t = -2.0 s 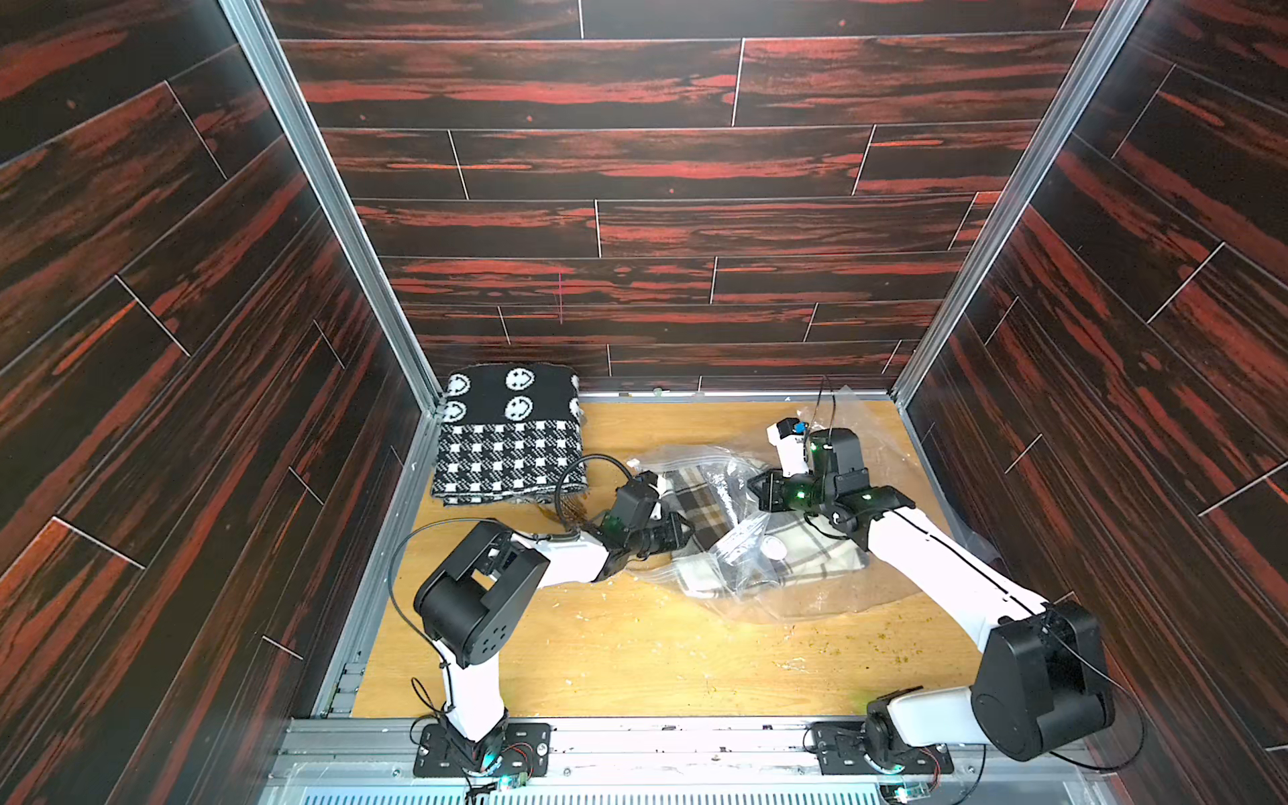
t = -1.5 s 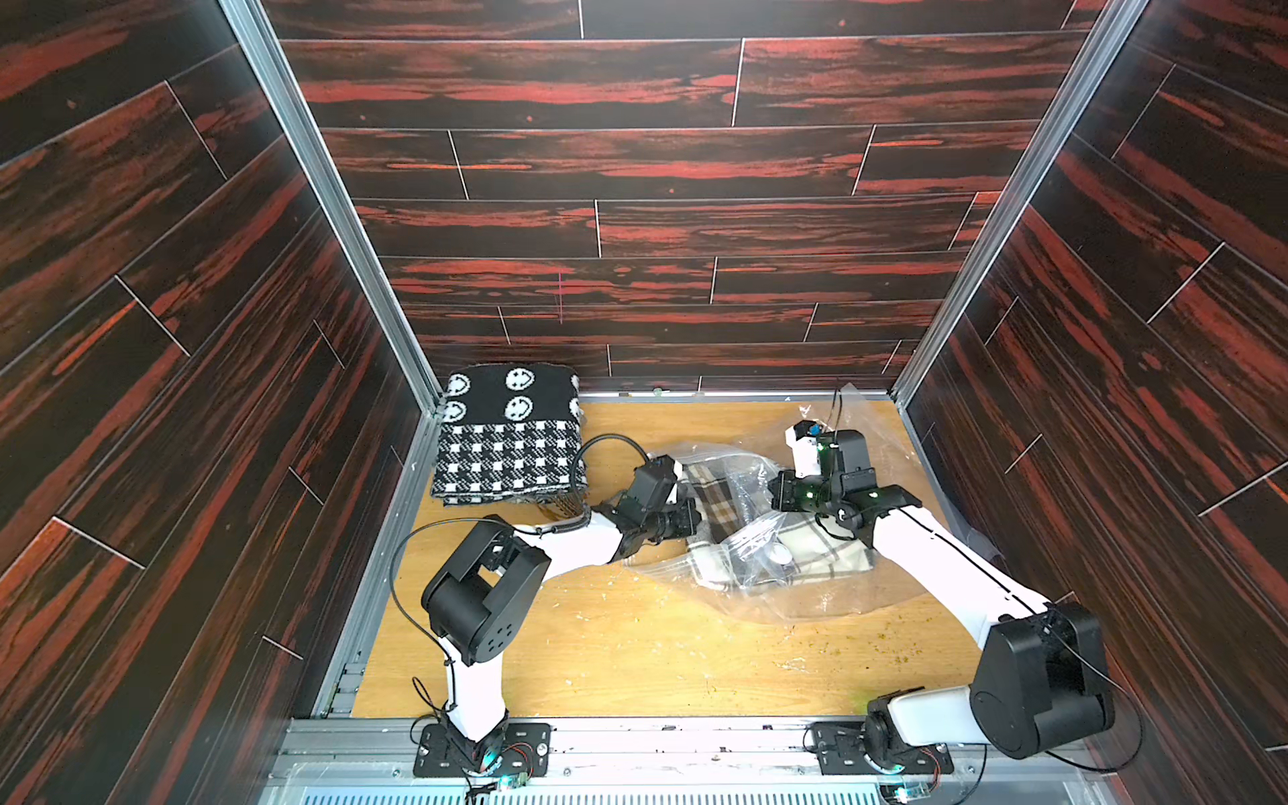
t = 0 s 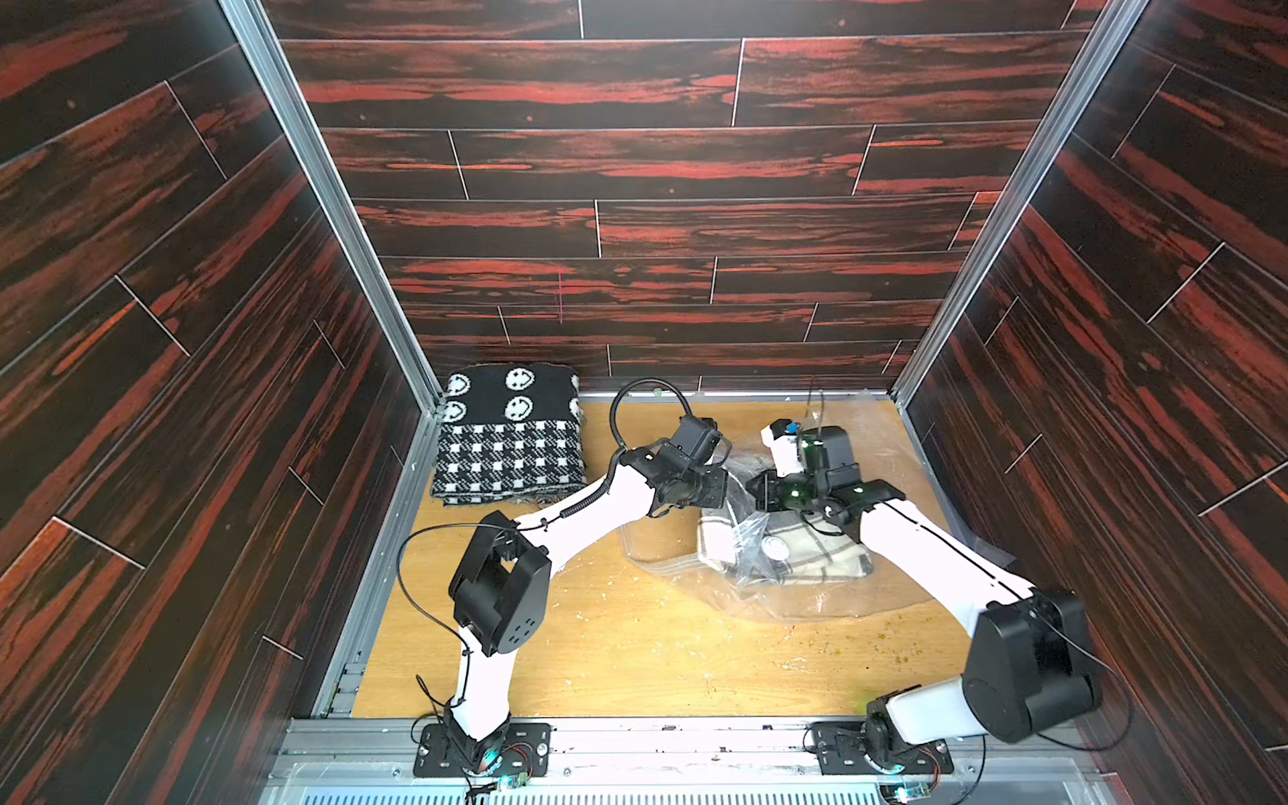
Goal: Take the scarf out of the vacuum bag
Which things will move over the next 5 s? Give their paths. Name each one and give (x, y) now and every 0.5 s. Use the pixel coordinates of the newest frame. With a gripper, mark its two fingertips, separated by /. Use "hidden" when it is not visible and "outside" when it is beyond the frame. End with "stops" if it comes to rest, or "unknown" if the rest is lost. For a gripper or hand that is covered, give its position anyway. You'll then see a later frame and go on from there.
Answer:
cream and brown plaid scarf: (771, 531) (755, 535) (727, 535) (679, 528) (634, 512) (585, 495) (543, 480) (503, 471) (504, 464) (503, 440) (506, 430)
left gripper: (728, 489)/(721, 503) (708, 495)/(700, 505) (678, 509)/(670, 515) (656, 486)/(648, 494) (617, 474)/(611, 483) (556, 466)/(552, 478) (517, 447)/(514, 459) (489, 429)/(487, 441) (484, 405)/(482, 417) (481, 369)/(479, 381) (491, 354)/(489, 366)
right gripper: (751, 487)/(755, 497) (749, 499)/(753, 509) (745, 505)/(749, 515) (746, 510)/(750, 520) (742, 511)/(746, 521) stops

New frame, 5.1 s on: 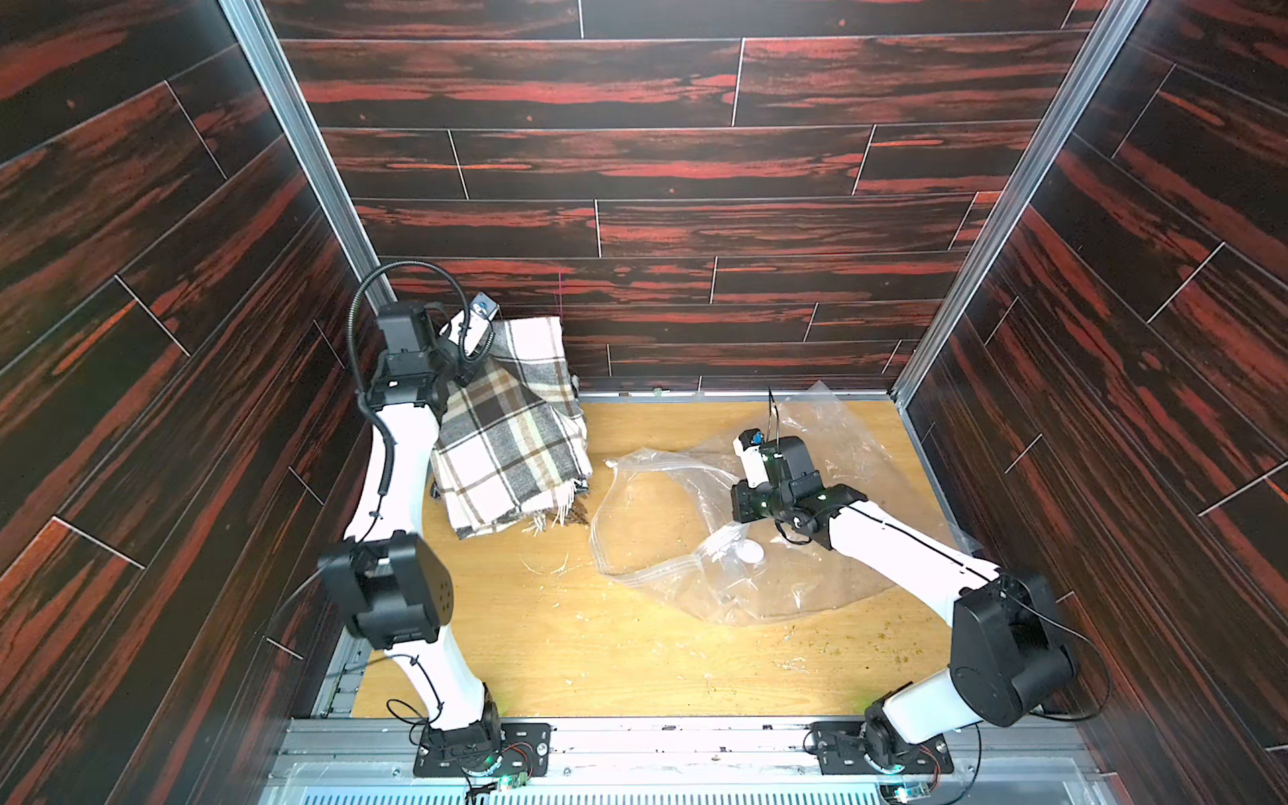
left gripper: (493, 352)/(491, 364) (505, 358)/(503, 370) (521, 365)/(519, 380) (520, 330)/(521, 354) (535, 310)/(542, 343) (653, 433)/(663, 462) (710, 441)/(717, 473) (721, 444)/(724, 475) (714, 447)/(713, 473) (707, 460)/(704, 487) (690, 489)/(689, 519)
right gripper: (732, 507)/(737, 517) (724, 501)/(728, 511) (717, 497)/(723, 508) (701, 487)/(716, 506) (708, 463)/(732, 491) (804, 411)/(824, 442) (816, 428)/(844, 463) (811, 434)/(841, 473) stops

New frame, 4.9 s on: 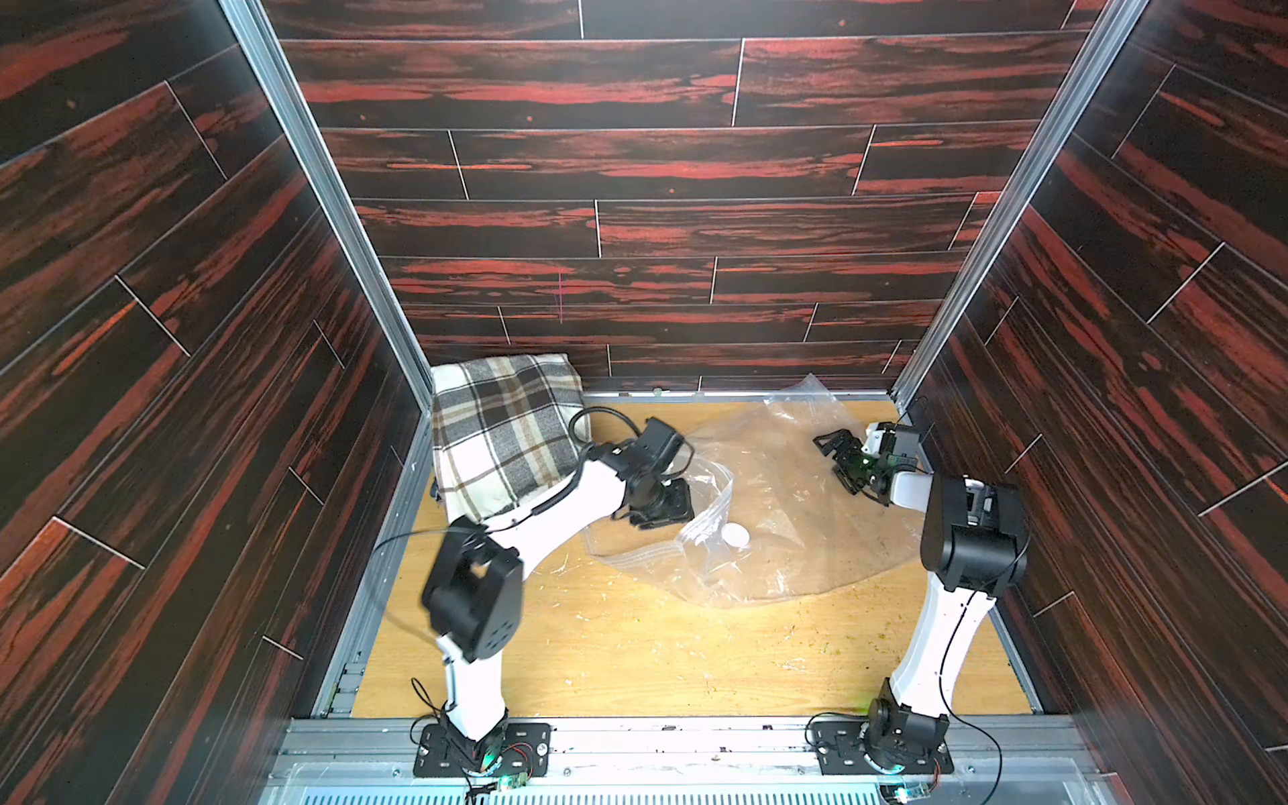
left gripper: (688, 491)/(686, 521) (694, 485)/(698, 513) (686, 506)/(686, 534) (683, 530)/(678, 553) (662, 595)/(656, 615) (639, 605)/(635, 632) (667, 544)/(666, 576) (702, 500)/(701, 532) (680, 509)/(678, 540) (658, 517)/(654, 547) (540, 496)/(567, 513)
right gripper: (813, 439)/(843, 481) (813, 439)/(843, 481) (813, 437)/(843, 479) (816, 435)/(845, 477) (824, 430)/(853, 475) (830, 427)/(858, 476) (817, 418)/(848, 465) (790, 414)/(823, 455) (762, 429)/(792, 465) (734, 443)/(761, 474) (730, 434)/(761, 460)

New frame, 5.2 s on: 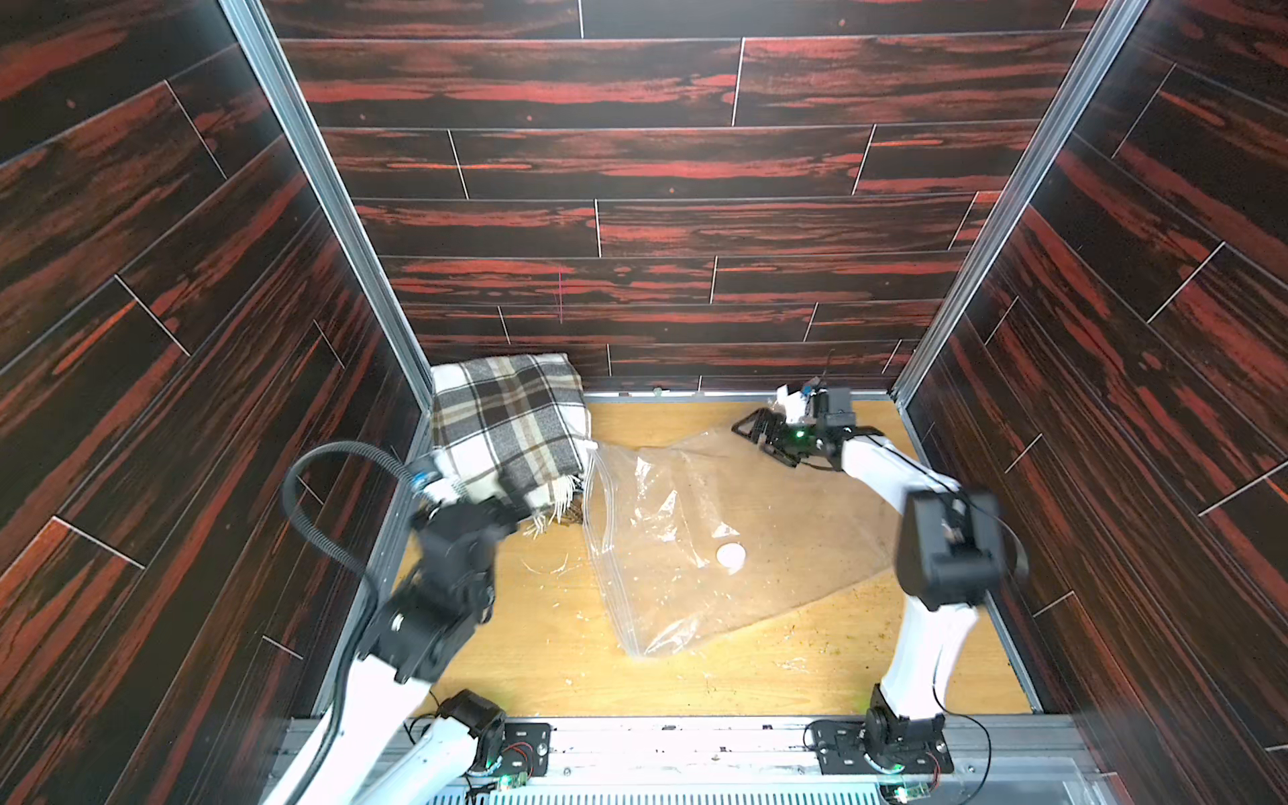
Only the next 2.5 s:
left gripper: (479, 483)/(523, 493) (431, 528)/(515, 514) (438, 533)/(514, 515) (447, 533)/(519, 515) stops
right gripper: (732, 427)/(765, 451) (791, 459)/(798, 496) (821, 514)/(816, 553) (830, 519)/(822, 559) (838, 504)/(828, 542) (845, 491)/(833, 527)

